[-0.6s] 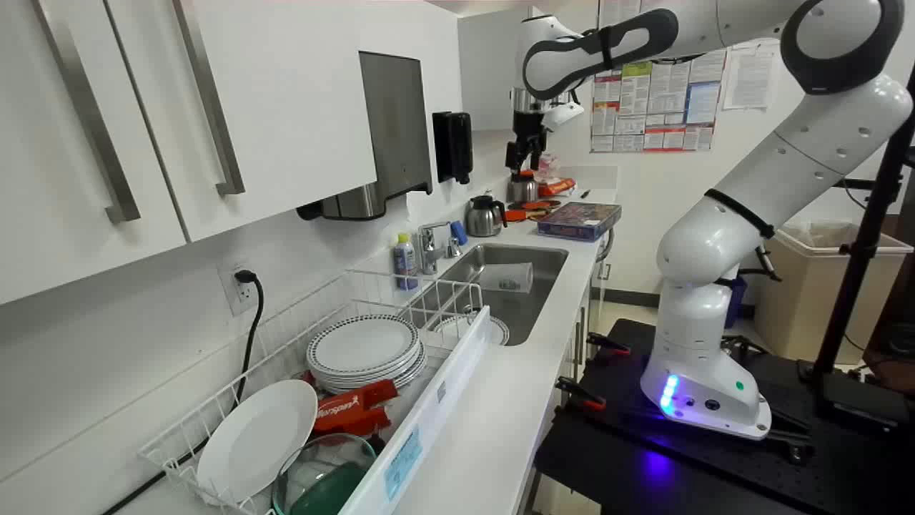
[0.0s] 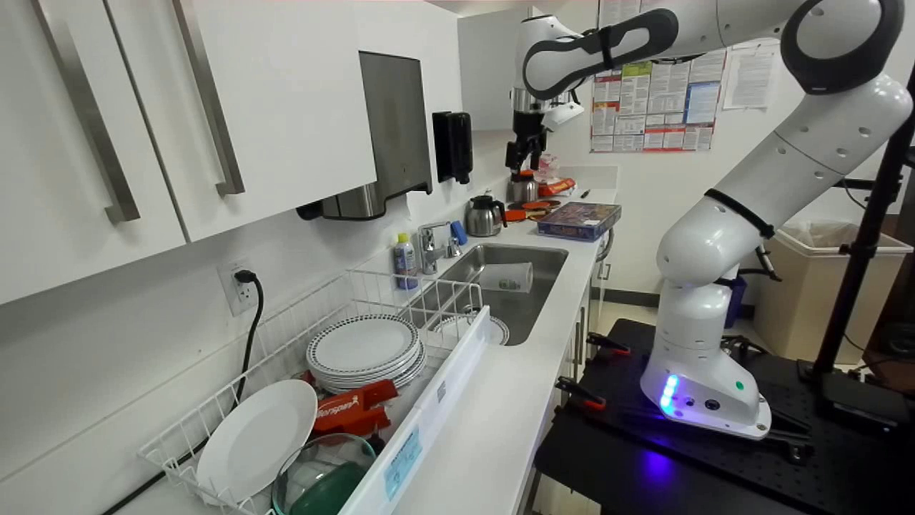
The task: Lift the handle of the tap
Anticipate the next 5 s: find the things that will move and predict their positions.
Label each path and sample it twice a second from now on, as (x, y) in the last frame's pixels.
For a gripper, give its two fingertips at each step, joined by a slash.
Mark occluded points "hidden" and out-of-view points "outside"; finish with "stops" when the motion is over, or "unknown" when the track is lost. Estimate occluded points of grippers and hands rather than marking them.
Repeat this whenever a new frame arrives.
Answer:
gripper: (532, 170)/(515, 181) (533, 175)/(513, 184) (528, 197)/(505, 194) (521, 203)/(499, 200) (513, 209)/(490, 201) (503, 216)/(484, 202) (501, 219)/(481, 204) (496, 218)/(478, 203) (493, 218)/(476, 203) (490, 219)/(473, 203) (477, 227)/(461, 211)

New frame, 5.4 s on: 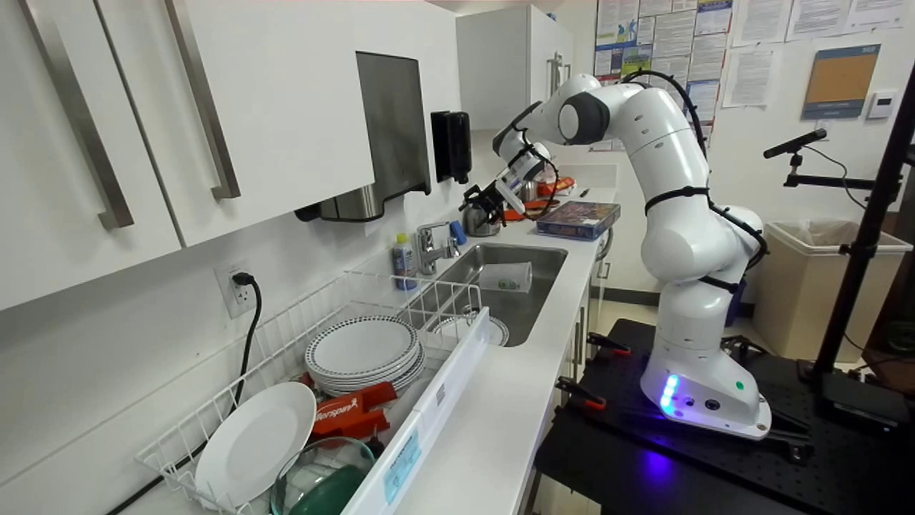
gripper: (476, 227)/(461, 211) (465, 229)/(450, 213) (455, 229)/(442, 212) (449, 228)/(435, 210) (442, 228)/(434, 218) (438, 225)/(436, 221) (436, 222)/(434, 219) (434, 221)/(432, 218) (435, 215)/(433, 213) (441, 204)/(434, 197) (466, 203)/(448, 190)

